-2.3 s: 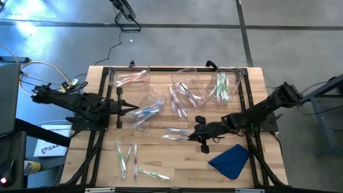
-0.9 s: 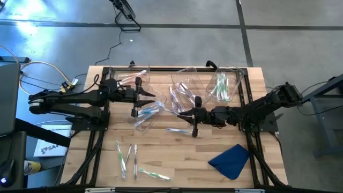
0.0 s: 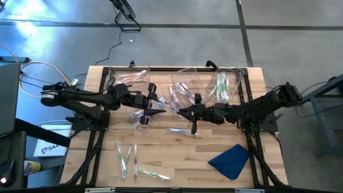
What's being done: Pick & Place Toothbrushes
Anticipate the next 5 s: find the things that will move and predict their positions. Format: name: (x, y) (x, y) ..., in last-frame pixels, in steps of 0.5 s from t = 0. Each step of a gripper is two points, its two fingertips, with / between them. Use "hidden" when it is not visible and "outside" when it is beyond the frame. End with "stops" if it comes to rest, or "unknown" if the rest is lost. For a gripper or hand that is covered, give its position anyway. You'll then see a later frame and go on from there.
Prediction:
wrapped blue toothbrush: (167, 106) (168, 107) (169, 107) (171, 108) (162, 103) (152, 96) (149, 101) (146, 106) (144, 111) (144, 114) (144, 114)
robot's left gripper: (168, 104)/(166, 111) (170, 105)/(168, 110) (169, 108)/(169, 108) (169, 108)/(169, 108) (166, 108)/(166, 108) (157, 99)/(157, 100) (148, 99)/(148, 100) (145, 110)/(145, 110) (148, 105)/(148, 110) (151, 102)/(151, 108) (153, 90)/(153, 98)
robot's right gripper: (177, 111)/(178, 111) (177, 112)/(178, 111) (177, 112)/(178, 111) (181, 118)/(181, 110) (197, 119)/(198, 110) (204, 120)/(204, 119) (201, 123)/(201, 123) (200, 126)/(200, 126) stops

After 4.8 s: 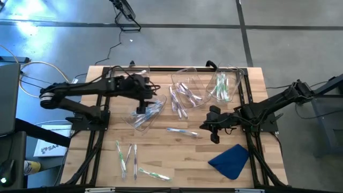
wrapped blue toothbrush: (183, 132) (183, 132) (183, 132) (183, 132) (183, 132) (183, 131) (182, 132) (178, 127) (174, 122) (171, 113) (171, 111)
robot's left gripper: (157, 95)/(156, 103) (151, 96)/(151, 104) (148, 109)/(147, 117) (147, 113)/(146, 121) (147, 113)/(146, 121) (147, 113)/(146, 121) (147, 113)/(146, 121) (147, 106)/(147, 114) (147, 102)/(148, 111) (150, 102)/(151, 111) (160, 101)/(160, 110)
robot's right gripper: (200, 128)/(200, 127) (198, 126)/(198, 126) (194, 131)/(194, 131) (192, 135)/(193, 131) (190, 135)/(192, 130) (190, 133)/(191, 132) (190, 136)/(191, 135) (188, 130)/(189, 129) (182, 125)/(182, 123) (180, 118)/(180, 117) (180, 118)/(180, 116)

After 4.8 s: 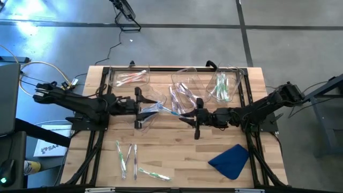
wrapped blue toothbrush: (171, 112) (171, 111) (171, 110) (171, 110) (165, 107) (148, 97) (136, 103) (137, 110) (141, 112) stops
robot's left gripper: (157, 103)/(157, 112) (166, 104)/(165, 113) (170, 107)/(168, 115) (169, 108)/(169, 111) (167, 108)/(167, 110) (155, 97)/(155, 99) (141, 102)/(141, 104) (139, 108)/(140, 109) (143, 108)/(144, 112) (149, 99)/(149, 106) (155, 94)/(154, 102)
robot's right gripper: (180, 118)/(180, 116) (179, 116)/(180, 115) (179, 116)/(180, 114) (179, 116)/(180, 114) (182, 122)/(183, 113) (191, 126)/(192, 119) (191, 127)/(191, 122) stops

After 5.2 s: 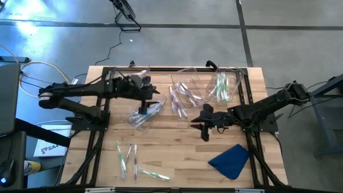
robot's left gripper: (160, 93)/(159, 101) (159, 102)/(158, 110) (155, 109)/(155, 118) (153, 111)/(153, 120) stops
robot's right gripper: (191, 125)/(191, 122) (193, 122)/(193, 122) (188, 112)/(188, 112) (191, 100)/(191, 100) (183, 112)/(183, 112) (197, 110)/(198, 110) (211, 105)/(211, 105) (216, 108)/(216, 108) (213, 102)/(213, 102) (224, 103)/(224, 103) (215, 111)/(215, 111)

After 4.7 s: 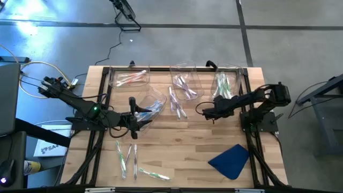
robot's right gripper: (228, 104)/(228, 104) (203, 112)/(203, 112) (192, 103)/(192, 103) (194, 95)/(194, 95) (203, 97)/(203, 97) (198, 106)/(198, 106) (193, 118)/(193, 118) (194, 124)/(194, 123) (188, 134)/(188, 134) (185, 133)/(185, 132) (183, 131)/(184, 130)

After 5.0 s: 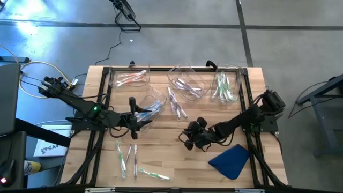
wrapped purple toothbrush: (178, 106) (178, 106) (178, 106) (178, 106) (178, 106) (178, 106) (178, 106) (178, 106) (177, 107) (184, 103) (189, 92)
robot's right gripper: (183, 131)/(184, 130) (184, 120)/(188, 116) (184, 116)/(188, 113) (182, 115)/(186, 112) (183, 115)/(186, 112) (184, 115)/(186, 113) (183, 115)/(186, 113) (185, 114)/(185, 114) (184, 118)/(185, 117) (189, 113)/(190, 112) (195, 95)/(195, 95)

